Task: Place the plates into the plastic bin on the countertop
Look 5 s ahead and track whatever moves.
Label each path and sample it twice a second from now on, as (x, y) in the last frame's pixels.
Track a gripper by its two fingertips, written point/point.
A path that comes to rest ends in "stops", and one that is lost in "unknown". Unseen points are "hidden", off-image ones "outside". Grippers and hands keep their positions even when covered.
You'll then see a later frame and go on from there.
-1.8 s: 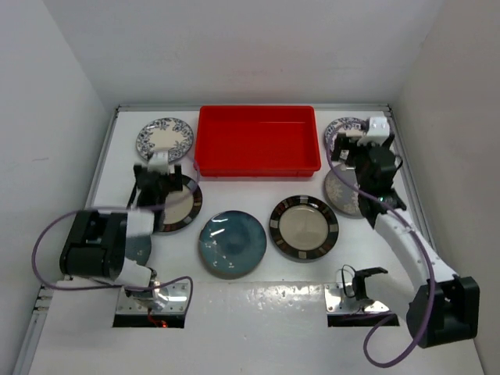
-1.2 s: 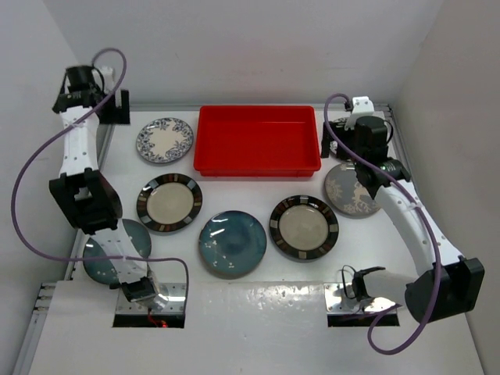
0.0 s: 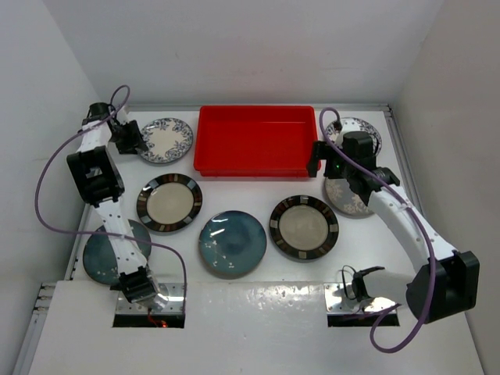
blue floral plate: (165, 140) (169, 143) (164, 139) (153, 117) (191, 99) (246, 122) (252, 142) stops
blue floral plate: (353, 140) (353, 140) (353, 140) (353, 140) (353, 140) (353, 140) (353, 140) (353, 140) (350, 135) (355, 130) (354, 125)
robot's left gripper: (138, 152)/(148, 148) (150, 151)/(150, 151) (137, 134)/(137, 134) (131, 116)/(131, 116) (144, 76)/(144, 76) (240, 109)/(240, 109) (230, 125)/(233, 125) (221, 130)/(232, 130) (196, 91)/(210, 93) (164, 117)/(177, 115) (152, 109)/(166, 107)
robot's right gripper: (309, 165)/(336, 164) (314, 165)/(339, 168) (315, 168)/(340, 173) (316, 167)/(340, 173) (324, 166)/(346, 175) (343, 155)/(361, 168) (364, 147)/(377, 162) (371, 147)/(381, 160) (371, 148)/(372, 148) (372, 151)/(372, 151) (379, 135)/(379, 135)

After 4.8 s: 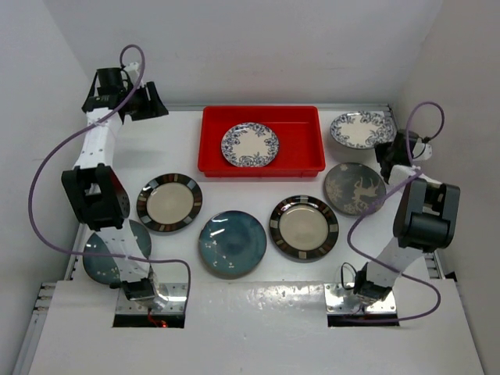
blue floral plate: (362, 130) (345, 119) (260, 117) (250, 144) stops
dark-rimmed beige plate: (170, 202) (170, 202) (170, 202) (170, 202) (170, 202) (170, 202) (172, 202) (180, 197) (164, 154) (174, 104) (229, 117)
robot's left gripper: (154, 113)/(167, 111) (142, 121)/(159, 118) (121, 168)/(140, 164) (121, 174)/(140, 171) (126, 186)/(146, 183) (133, 190)/(151, 187) (149, 195)/(152, 194) (155, 187)/(155, 187) (126, 140)/(126, 140) (153, 86)/(153, 86) (232, 108)/(232, 108)
robot's right gripper: (378, 145)/(378, 145) (362, 134)/(362, 134) (286, 122)/(286, 122) (277, 148)/(277, 148) (272, 141)/(279, 147) (275, 138)/(294, 145) (283, 127)/(304, 134) (307, 137)/(329, 145) (315, 153)/(335, 164) (323, 164)/(342, 176) (326, 183)/(347, 196)

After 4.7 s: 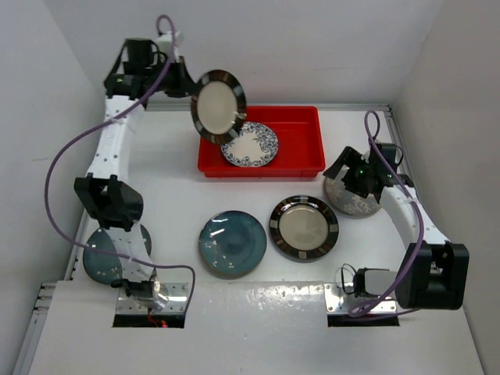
dark-rimmed beige plate: (219, 107) (238, 126) (245, 139) (247, 144) (251, 144) (252, 144) (252, 144) (252, 144) (252, 144) (252, 144) hidden
dark-rimmed beige plate: (304, 227) (304, 227) (304, 227) (304, 227) (303, 227) (301, 218) (286, 185) (266, 141) (258, 127) (252, 137) (250, 140)
robot's left gripper: (198, 88)/(198, 88) (234, 111)/(234, 111) (221, 124)/(221, 124) (217, 138)/(221, 138) (221, 141)/(228, 141) (200, 119)/(211, 119) (165, 108)/(177, 108) (136, 149)/(158, 148) (93, 201)/(117, 193) (85, 213)/(108, 204) (82, 224)/(105, 215)
robot's right gripper: (326, 174)/(345, 186) (326, 189)/(347, 201) (325, 211)/(346, 224) (325, 224)/(344, 238) (327, 227)/(333, 231) (324, 219)/(324, 219) (326, 200)/(326, 200) (298, 143)/(298, 143) (285, 119)/(285, 119) (276, 135)/(276, 135) (274, 150)/(282, 157)

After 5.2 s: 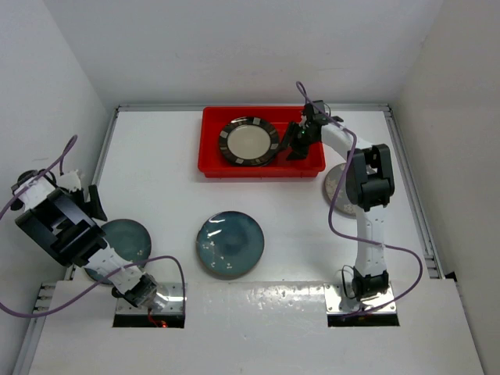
teal plate: (117, 252) (117, 252) (132, 249) (131, 226) (140, 169) (198, 102) (240, 127) (244, 137) (248, 139) stops
robot's left gripper: (82, 226)/(105, 219) (84, 249)/(107, 241) (104, 254)/(105, 254) (100, 223)/(100, 223) (105, 157)/(105, 157) (175, 90)/(175, 90) (225, 107)/(225, 107) (219, 126)/(222, 126) (217, 138)/(224, 137) (217, 141)/(226, 141) (170, 115)/(181, 114)
robot's right gripper: (278, 153)/(287, 158) (280, 147)/(291, 152) (283, 154)/(295, 157) (289, 164)/(300, 168) (292, 169)/(303, 173) (293, 177)/(304, 181) (293, 183)/(304, 187) (292, 186)/(303, 190) (277, 210)/(290, 214) (261, 223)/(274, 226) (253, 233)/(263, 235)

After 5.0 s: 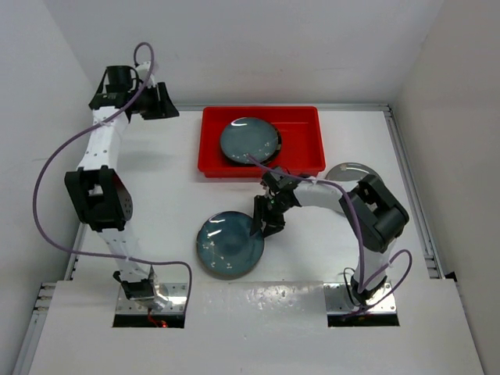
teal plate: (230, 244) (220, 242) (210, 232) (218, 166) (246, 125) (249, 137) stops
robot's left gripper: (168, 114)/(179, 113) (147, 117)/(159, 115) (131, 120)/(143, 117) (129, 122)/(141, 119) (130, 125)/(142, 122) (135, 127)/(146, 124) (135, 128)/(147, 125) (134, 129)/(146, 126) (134, 128)/(150, 128) (135, 132)/(150, 132) (136, 132)/(151, 132)
robot's right gripper: (253, 233)/(263, 235) (251, 237)/(252, 237) (236, 223)/(236, 223) (239, 157)/(239, 157) (274, 133)/(274, 133) (270, 139)/(277, 146) (278, 140)/(290, 144) (295, 148)/(312, 153) (351, 193)/(361, 207) (368, 201)/(373, 214) (362, 207)/(363, 209)

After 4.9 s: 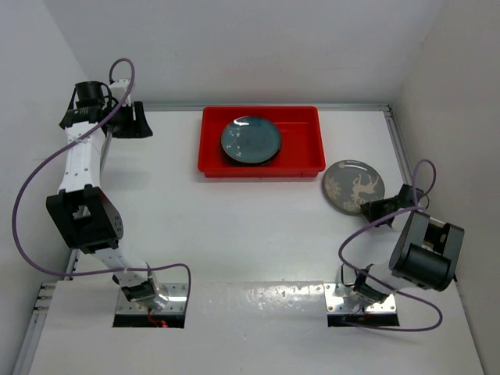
grey reindeer plate: (354, 186) (354, 180) (356, 155) (332, 136) (260, 131) (253, 136) stops
robot's right gripper: (363, 207)/(364, 211) (368, 198)/(368, 198) (388, 186)/(388, 186) (336, 134)/(336, 134) (276, 135)/(276, 135) (269, 135)/(274, 143) (267, 135)/(282, 148) (296, 139)/(296, 139) (293, 142)/(293, 142) (286, 143)/(286, 143) (288, 144)/(288, 144)

